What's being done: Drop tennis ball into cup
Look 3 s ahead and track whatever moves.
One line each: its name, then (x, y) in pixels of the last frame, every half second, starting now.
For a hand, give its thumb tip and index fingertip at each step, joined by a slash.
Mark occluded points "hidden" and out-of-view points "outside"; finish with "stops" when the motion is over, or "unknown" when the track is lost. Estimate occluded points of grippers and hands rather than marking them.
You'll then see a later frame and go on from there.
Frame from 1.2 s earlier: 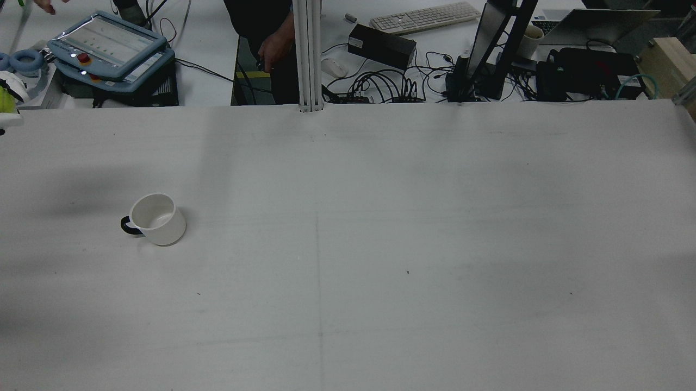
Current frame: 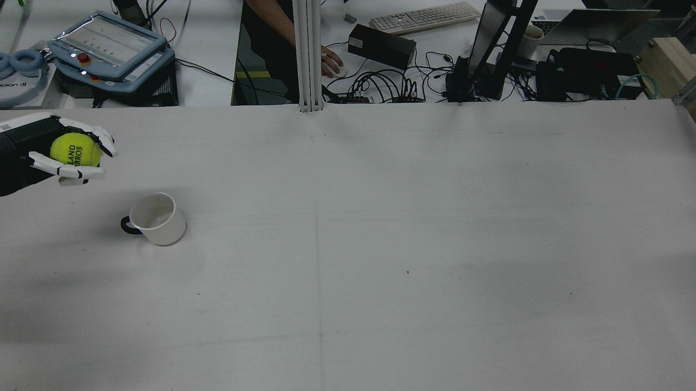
yellow tennis ball: (75, 152) (107, 162) (116, 166) (114, 167) (147, 202) (156, 212) (159, 215)
black and white robot hand: (103, 173)/(114, 154) (133, 183)/(142, 166) (141, 186)/(153, 170) (139, 191)/(165, 150) (138, 191)/(168, 138) (94, 152)/(113, 90) (42, 106)/(49, 34)

